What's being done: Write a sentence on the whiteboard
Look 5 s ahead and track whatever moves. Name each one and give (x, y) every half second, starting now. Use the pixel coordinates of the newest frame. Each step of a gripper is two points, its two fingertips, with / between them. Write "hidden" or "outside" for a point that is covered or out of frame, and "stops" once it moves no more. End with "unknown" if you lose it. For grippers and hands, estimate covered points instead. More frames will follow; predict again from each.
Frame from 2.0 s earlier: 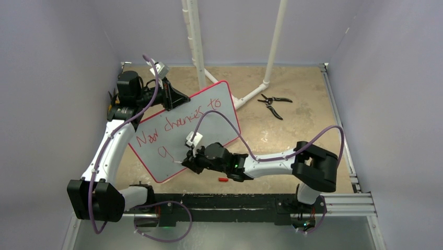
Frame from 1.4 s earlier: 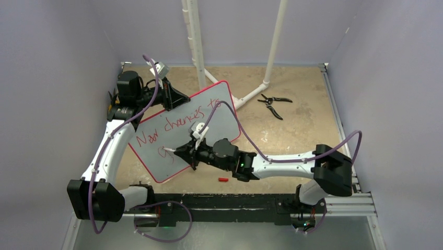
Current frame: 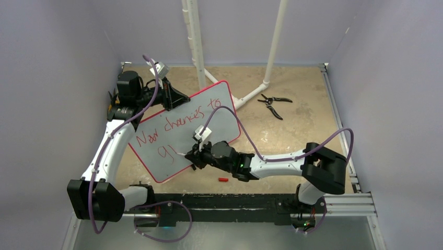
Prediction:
white marker pen: (190, 157) (186, 152) (188, 147) (192, 147) (189, 149) (196, 153) (191, 147) (194, 143) (201, 151) (203, 146) (206, 144)
robot's right gripper: (186, 154)/(187, 153) (182, 149)/(182, 148) (184, 143)/(185, 142) (188, 144)/(188, 143) (185, 146)/(185, 146) (191, 149)/(192, 149) (187, 142)/(188, 142) (190, 138)/(191, 138) (196, 145)/(197, 144) (199, 143)/(200, 143) (202, 139)/(202, 139)

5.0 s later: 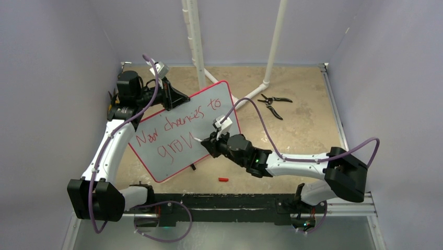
white marker pen: (206, 144) (210, 146) (214, 134) (219, 142) (218, 146) (222, 142) (241, 148) (249, 140) (257, 133) (261, 132) (265, 132)
robot's left gripper: (188, 97)/(189, 98) (188, 97)/(189, 98) (189, 97)/(189, 98) (189, 97)/(189, 98) (189, 97)/(189, 98) (178, 91)/(188, 97) (182, 84)/(195, 91) (224, 116)/(231, 123) (233, 166)/(237, 178) (226, 174)/(229, 184) (226, 177)/(228, 184)
robot's right gripper: (202, 140)/(203, 140) (206, 142)/(207, 142) (210, 130)/(211, 129) (215, 139)/(215, 138) (214, 142)/(215, 141) (219, 138)/(220, 138) (237, 144)/(238, 144) (242, 131)/(243, 131) (253, 130)/(254, 130) (259, 129)/(260, 129) (266, 128)/(267, 128)

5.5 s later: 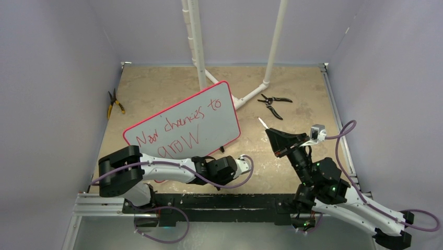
white marker pen: (269, 131) (267, 132) (267, 132) (254, 132) (242, 132) (240, 138) (238, 151) (238, 153) stops
red marker cap: hidden hidden hidden hidden (216, 144) (213, 152) (216, 158) (217, 160) stops
robot's left gripper: (225, 179)/(226, 182) (224, 179)/(226, 183) (222, 180)/(224, 183) (222, 170)/(223, 171) (216, 147)/(216, 148) (211, 154)/(211, 155) (215, 159)/(215, 161) (216, 161)/(216, 162) stops
robot's right gripper: (267, 128)/(268, 128) (264, 129)/(265, 129) (264, 129)/(265, 129) (254, 130)/(255, 130) (235, 131)/(236, 131) (236, 134)/(236, 134) (234, 150)/(235, 150) stops

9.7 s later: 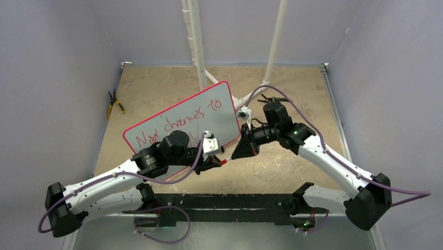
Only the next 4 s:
white marker pen: (237, 155) (236, 155) (235, 156) (232, 159) (229, 163) (232, 160) (243, 156) (248, 160) (248, 162)
red marker cap: (223, 162) (222, 163) (222, 164) (219, 168) (216, 172) (220, 167) (231, 160) (235, 162) (236, 165)
robot's left gripper: (222, 163)/(222, 164) (219, 155)/(223, 171) (222, 165)/(224, 170) (223, 168)/(224, 170) (218, 175)/(218, 177) (218, 159)/(221, 169) (209, 128)/(220, 140) (185, 87)/(203, 95) (125, 86)/(148, 80)
robot's right gripper: (231, 157)/(231, 157) (230, 158)/(230, 158) (230, 159)/(230, 158) (230, 160)/(230, 159) (223, 168)/(223, 167) (223, 164)/(224, 163) (238, 153)/(241, 152) (252, 122)/(268, 124) (277, 92)/(297, 93)

